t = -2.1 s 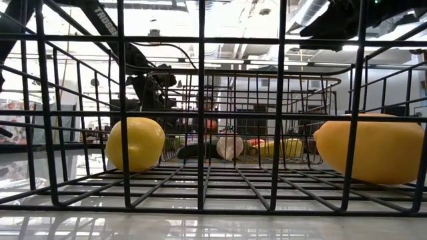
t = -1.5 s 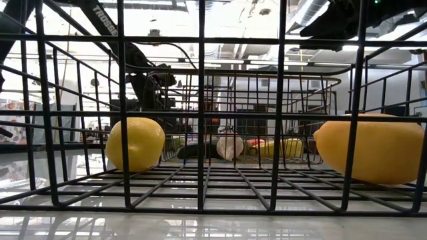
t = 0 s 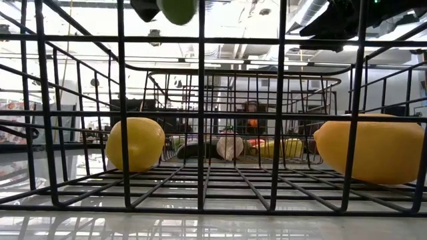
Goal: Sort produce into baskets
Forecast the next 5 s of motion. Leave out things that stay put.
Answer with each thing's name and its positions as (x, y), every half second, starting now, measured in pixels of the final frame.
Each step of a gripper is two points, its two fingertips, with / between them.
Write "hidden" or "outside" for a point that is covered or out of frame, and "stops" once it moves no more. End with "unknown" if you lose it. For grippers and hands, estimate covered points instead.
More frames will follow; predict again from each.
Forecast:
green lime: (179, 5) (230, 75) (281, 145) (284, 150) stops
large orange citrus: (372, 149) (377, 149) (381, 150) stops
robot's left gripper: (178, 6)/outside (193, 21)/outside (187, 26)/(190, 16) (170, 76)/(173, 74) (161, 101)/(163, 103) (177, 125)/(177, 126) (183, 136)/(183, 138) (180, 138)/(180, 141) (178, 141)/(178, 142) stops

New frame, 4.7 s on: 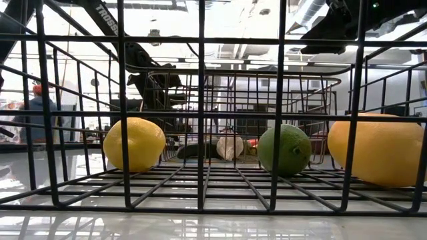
robot's left gripper: (177, 140)/(177, 141) (178, 134)/(178, 135) (180, 126)/(178, 127) (179, 128)/(175, 130) (173, 121)/(169, 120) (186, 74)/(186, 71) (198, 51)/(199, 45) (201, 49)/(200, 44) (187, 46)/(187, 41) (169, 46)/(169, 41) (168, 47)/(169, 42)
robot's right gripper: (301, 42)/(302, 53) (301, 42)/(302, 53) (301, 41)/(302, 53) (299, 40)/(300, 52) (296, 46)/(298, 56) (301, 53)/(303, 62) (312, 94)/(310, 96) (307, 129)/(301, 128) (304, 142)/(295, 140) (297, 144)/(290, 143) (292, 142)/(287, 141)

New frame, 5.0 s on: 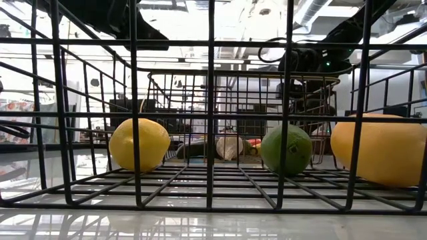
yellow corn cob: (278, 148) (280, 145) (290, 136) (297, 137) (302, 145) (306, 149) (306, 149) (311, 150) (315, 150) (316, 150) (306, 101)
bronze wire basket: (243, 119) (243, 119) (243, 119) (243, 119) (243, 119) (243, 119) (243, 119) (234, 118) stops
robot's left gripper: (168, 47)/(169, 42) (168, 48)/(168, 43) (168, 47)/(169, 43) (170, 43)/(171, 37) (170, 42)/(172, 36) (170, 42)/(172, 34) (172, 36)/(173, 29) (171, 37)/(172, 31) (170, 40)/(172, 34) stops
robot's right gripper: (292, 142)/(287, 141) (294, 143)/(291, 143) (297, 123)/(296, 123) (296, 97)/(298, 97) (293, 68)/(293, 70) (315, 106)/(321, 112) (311, 124)/(319, 131) (306, 142)/(316, 145) (312, 146)/(320, 146) (314, 149)/(319, 150) (309, 105)/(317, 105)

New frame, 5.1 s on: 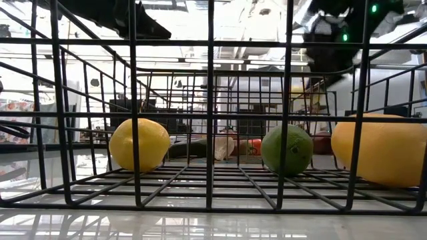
dark red apple: (322, 143) (322, 143) (322, 143) (322, 143) (322, 143) (322, 143) (322, 143) (322, 143) (322, 143) (322, 143) (316, 136)
robot's left gripper: (170, 41)/(171, 36) (169, 42)/(171, 37) (174, 72)/(177, 67) (183, 99)/(187, 96) (184, 119)/(183, 120) (185, 134)/(182, 135) (181, 121)/(181, 121) (184, 94)/(185, 96) (186, 58)/(188, 55) (187, 49)/(189, 46) (187, 50)/(189, 46)
robot's right gripper: (305, 94)/(313, 95) (285, 72)/(286, 80) (287, 51)/(292, 59) (284, 63)/(288, 70) (279, 49)/(284, 56) (280, 61)/(285, 69) (284, 70)/(290, 78) (291, 98)/(299, 101) (311, 132)/(313, 126) (320, 141)/(317, 132) (332, 150)/(329, 143)

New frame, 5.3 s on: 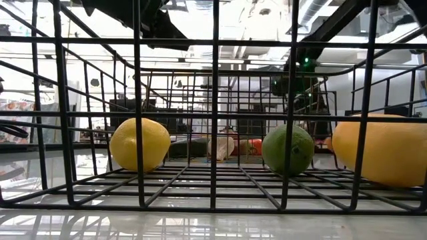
green lime: (288, 150) (288, 150) (288, 150) (284, 149) (262, 148) (231, 151) stops
dark red apple: (307, 127) (287, 71) (315, 34) (320, 54) (311, 136) (296, 137) stops
robot's right gripper: (324, 138)/(324, 132) (292, 78)/(291, 83) outside/(295, 24) (356, 33)/(307, 78) outside/(292, 31) (307, 55)/(305, 66) (311, 98)/(321, 103) (321, 122)/(333, 123) (323, 121)/(336, 122) (322, 121)/(335, 122) (327, 121)/(339, 122)

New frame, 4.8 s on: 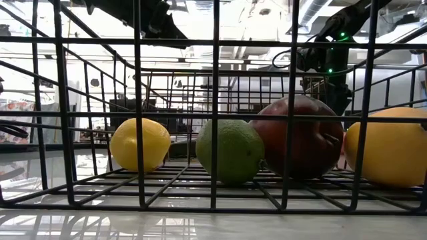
bronze wire basket: (232, 118) (232, 118) (232, 118) (232, 118) (232, 118) (231, 118) (226, 118) stops
robot's right gripper: (323, 121)/(335, 122) (332, 123)/(345, 120) (339, 133)/(354, 126) (345, 150)/(359, 141) (350, 148)/(362, 139) (373, 141)/(374, 129) (380, 137)/(375, 125) (402, 137)/(396, 124) (405, 138)/(404, 127) (406, 142)/(404, 131) (399, 144)/(397, 134)

